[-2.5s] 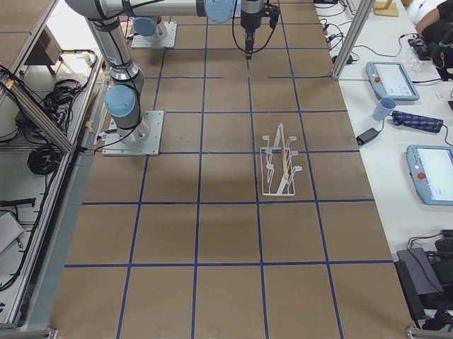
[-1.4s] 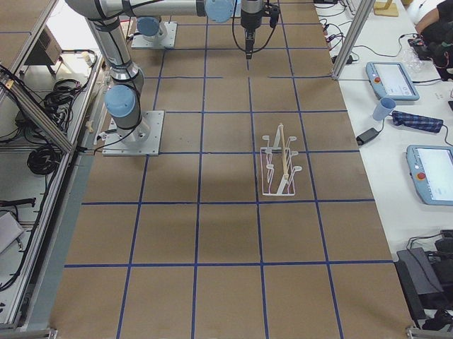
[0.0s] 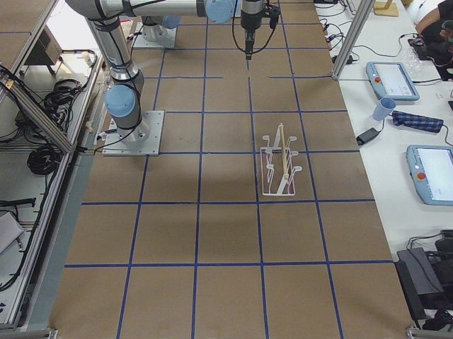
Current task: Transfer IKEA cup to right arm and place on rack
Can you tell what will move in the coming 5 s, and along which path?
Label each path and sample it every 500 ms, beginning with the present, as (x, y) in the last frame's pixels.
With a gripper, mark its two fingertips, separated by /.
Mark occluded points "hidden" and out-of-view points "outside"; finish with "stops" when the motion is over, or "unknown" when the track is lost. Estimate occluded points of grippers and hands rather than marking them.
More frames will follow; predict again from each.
robot's right gripper: (250, 45)/(248, 60) (250, 45)/(249, 59) (250, 45)/(249, 59) (251, 44)/(249, 59) (251, 44)/(249, 59) (251, 44)/(249, 59) (251, 43)/(249, 58) (250, 40)/(246, 56) (252, 40)/(245, 59) (248, 33)/(236, 52) (248, 19)/(233, 38)

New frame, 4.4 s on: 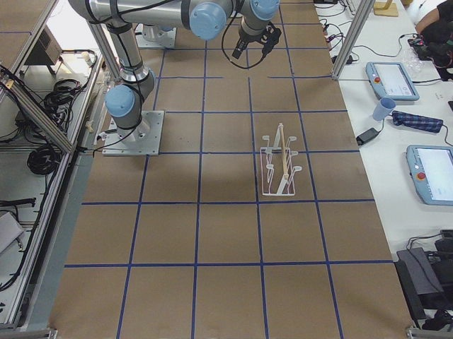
robot's left gripper: outside outside outside (262, 1)/(262, 0) (251, 6)/(251, 5) (244, 6)/(244, 5) (240, 5)/(240, 4) (239, 4)/(239, 3) (239, 3)/(239, 3) (239, 3)/(239, 0) (241, 6)/outside
robot's right gripper: (248, 34)/(237, 54) (247, 21)/(233, 40) (252, 7)/(235, 25) (257, 1)/(243, 21) outside/(249, 12) outside/(247, 10) outside/(244, 11) outside/(239, 8) outside/(236, 9) outside/(238, 5) outside/(239, 4)

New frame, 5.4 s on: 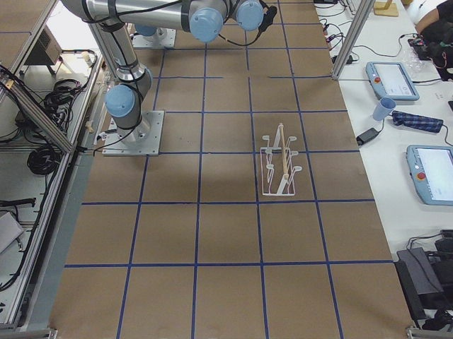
pale grey IKEA cup: hidden hidden hidden (251, 86) (263, 110) (267, 126) (265, 132) (265, 138) (265, 142) stops
robot's left gripper: (241, 5)/outside (237, 6)/outside (235, 14)/(236, 4) (238, 14)/(239, 13) outside/(240, 7) outside outside outside outside outside outside
robot's right gripper: outside/(243, 7) (254, 10)/(247, 25) (256, 42)/(251, 57) (261, 80)/(258, 92) (274, 103)/(273, 114) (275, 118)/(274, 129) (274, 122)/(273, 133) (274, 127)/(273, 138) (276, 129)/(275, 141) (278, 122)/(277, 137) (271, 100)/(270, 116)

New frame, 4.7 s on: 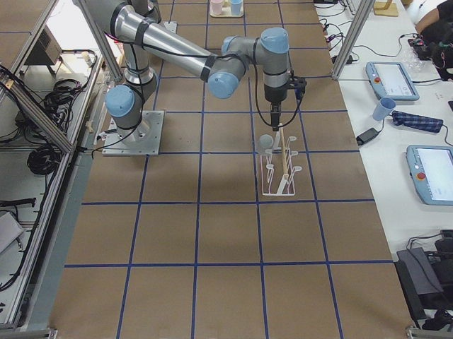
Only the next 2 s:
robot's right gripper: (277, 115)/(276, 131) (263, 90)/(261, 106) (249, 77)/(247, 93) (251, 52)/(252, 67) (257, 38)/(257, 53)

